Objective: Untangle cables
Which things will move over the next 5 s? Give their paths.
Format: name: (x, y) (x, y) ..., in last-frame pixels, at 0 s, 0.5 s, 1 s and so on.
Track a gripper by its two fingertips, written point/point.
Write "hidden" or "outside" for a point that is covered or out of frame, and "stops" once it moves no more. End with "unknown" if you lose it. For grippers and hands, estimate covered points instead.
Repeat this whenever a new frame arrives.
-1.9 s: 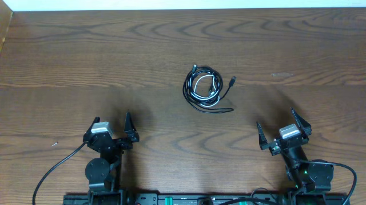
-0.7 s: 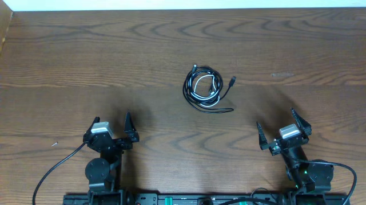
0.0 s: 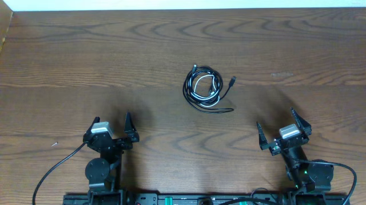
robot's left gripper: (99, 118)/(128, 114) (99, 118)/(128, 114) (93, 120)/(122, 113) (85, 104)/(117, 98) (94, 76)/(127, 75) (153, 69)/(180, 76) (175, 95)/(194, 91) (186, 100)/(199, 97) (195, 92)/(196, 92) (181, 101)/(199, 96) (199, 105)/(201, 104)
robot's right gripper: (258, 122)/(289, 109) (258, 122)/(289, 109) (257, 122)/(288, 110) (259, 115)/(290, 100) (257, 91)/(285, 77) (247, 73)/(269, 65) (242, 73)/(260, 72) (243, 74)/(262, 73) (238, 72)/(257, 72) stops

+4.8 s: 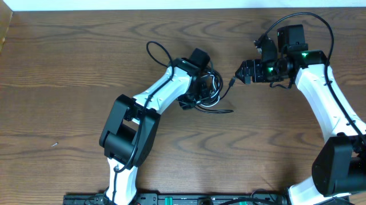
long black cable: (205, 93) (204, 92) (199, 77) (194, 57) (192, 55) (187, 48) (180, 37) (189, 34) (193, 42) (192, 51) (194, 58)
short black USB cable: (207, 87) (210, 87) (211, 89) (210, 91) (210, 91) (215, 94) (224, 100) (226, 101) (218, 97) stops
white cable: (205, 89) (207, 89) (207, 88) (207, 88) (207, 88) (212, 90) (221, 94) (221, 98) (212, 100) stops
robot's left gripper: (193, 106)/(206, 102) (198, 92)/(199, 92) (206, 47)/(207, 47) outside outside outside outside outside (112, 10)/(113, 9) (128, 30)/(129, 29) (132, 46)/(133, 46)
robot's right gripper: (236, 74)/(256, 74) (234, 71)/(255, 70) (218, 61)/(236, 63) (217, 63)/(236, 65) (207, 68)/(222, 67) (216, 56)/(216, 56) (231, 24)/(231, 24) outside outside (244, 17)/(244, 17) (234, 32)/(234, 32)

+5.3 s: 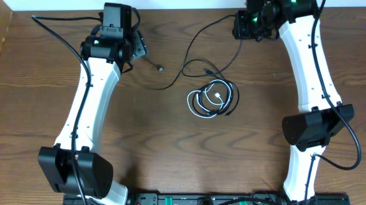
long black cable: (194, 61) (190, 61) (190, 61) (190, 61) (190, 61) (184, 64) (172, 63) (155, 63) (149, 61) (144, 60) (137, 60)
short black USB cable: (216, 96) (216, 96) (216, 96) (216, 96) (216, 96) (216, 96) (206, 94) (179, 97) (171, 101) (171, 101) (167, 102)
white cable: (210, 99) (210, 99) (210, 99) (210, 99) (210, 99) (210, 99) (202, 99) (180, 101) (171, 103) (170, 105) (166, 108)
robot's left gripper: (118, 51)/(139, 44) (138, 43)/(163, 39) (175, 62)/(194, 75) (180, 75)/(193, 92) (189, 69)/(200, 87) (200, 73)/(200, 74) (164, 24)/(165, 24) outside outside outside outside
robot's right gripper: (234, 33)/(234, 33) (229, 34)/(229, 34) (227, 34)/(227, 34) (227, 36)/(227, 36) (226, 39)/(226, 39) (225, 39)/(225, 39) (221, 35)/(243, 33) (205, 48)/(223, 39) (177, 59)/(189, 46) (151, 68)/(163, 56) (143, 76)/(155, 64)

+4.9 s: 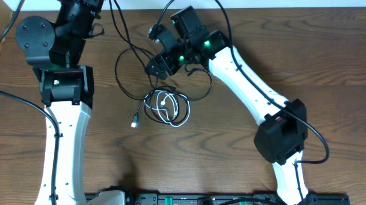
long black cable: (137, 60) (134, 59) (132, 58) (132, 58) (132, 58) (136, 57) (149, 53) (160, 48) (157, 47) stops
short black USB cable: (169, 101) (163, 106) (159, 109) (159, 109) (158, 110) (163, 109) (187, 103) (219, 99) (226, 100) (216, 96) (223, 92)
white cable: (167, 107) (162, 110) (158, 111) (158, 111) (159, 111) (166, 108) (191, 99) (225, 93) (233, 90) (219, 81) (227, 79)
robot's left gripper: outside outside outside outside outside outside outside (109, 8)/(110, 7) (109, 9)/(110, 8) stops
robot's right gripper: (146, 71)/(159, 59) (137, 87)/(142, 82) (164, 63)/(164, 63) (148, 81)/(151, 73) (126, 89)/(128, 83) (155, 62)/(155, 62) outside outside outside outside outside

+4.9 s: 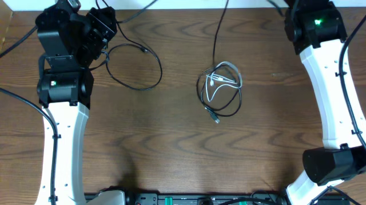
long black cable: (154, 46) (157, 44) (156, 44) (163, 46) (175, 52) (192, 60) (200, 71) (226, 59) (240, 57) (243, 59) (243, 59)
short black USB cable: (219, 94) (230, 88) (230, 88) (221, 100) (217, 104) stops
white cable: (223, 80) (237, 76) (238, 75) (221, 84) (213, 87) stops
robot's left gripper: (110, 11)/(111, 10) (111, 12)/(112, 11) (110, 12)/(110, 11) (111, 16)/(112, 15) (140, 48)/(147, 46) (162, 53)/(164, 53) (162, 15)/(163, 15) (155, 10)/(156, 10) (150, 14)/(152, 14) (146, 21)/(147, 20) (140, 27)/(142, 27)
robot's right gripper: outside outside outside outside outside (255, 7)/(255, 7) (281, 17)/(281, 17) outside outside (356, 43)/outside (277, 22)/(304, 19)

